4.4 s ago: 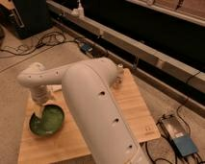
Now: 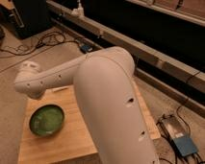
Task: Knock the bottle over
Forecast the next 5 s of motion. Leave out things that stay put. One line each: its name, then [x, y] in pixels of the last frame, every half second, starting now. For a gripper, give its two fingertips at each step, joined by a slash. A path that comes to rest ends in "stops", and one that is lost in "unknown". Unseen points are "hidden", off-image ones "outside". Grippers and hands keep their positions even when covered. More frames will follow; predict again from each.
robot's right gripper: [40, 97]/[41, 96] [42, 99]/[43, 97] [41, 104]/[50, 92] [54, 110]/[70, 92] [69, 109]/[87, 93] [86, 100]/[104, 85] [97, 90]/[111, 81] [98, 92]/[108, 85] [100, 90]/[110, 83] [99, 91]/[110, 84] [99, 92]/[111, 84]

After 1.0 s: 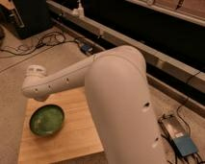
robot's right gripper: [41, 104]/[50, 92] [54, 110]/[70, 92] [69, 109]/[87, 93] [86, 100]/[104, 85] [97, 90]/[111, 81] [98, 92]/[108, 85] [100, 90]/[110, 83] [99, 91]/[110, 84] [99, 92]/[111, 84] [106, 87]/[125, 77] [120, 82]/[139, 74]

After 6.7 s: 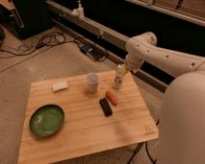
robot's right gripper: [121, 75]/[136, 71] [123, 70]/[142, 65] [128, 66]/[146, 61] [128, 66]/[146, 61] [128, 66]/[146, 61] [127, 68]/[146, 63] [127, 69]/[146, 64] [127, 70]/[146, 65] [128, 70]/[146, 66] [129, 68]/[147, 64] [120, 67]/[138, 63]

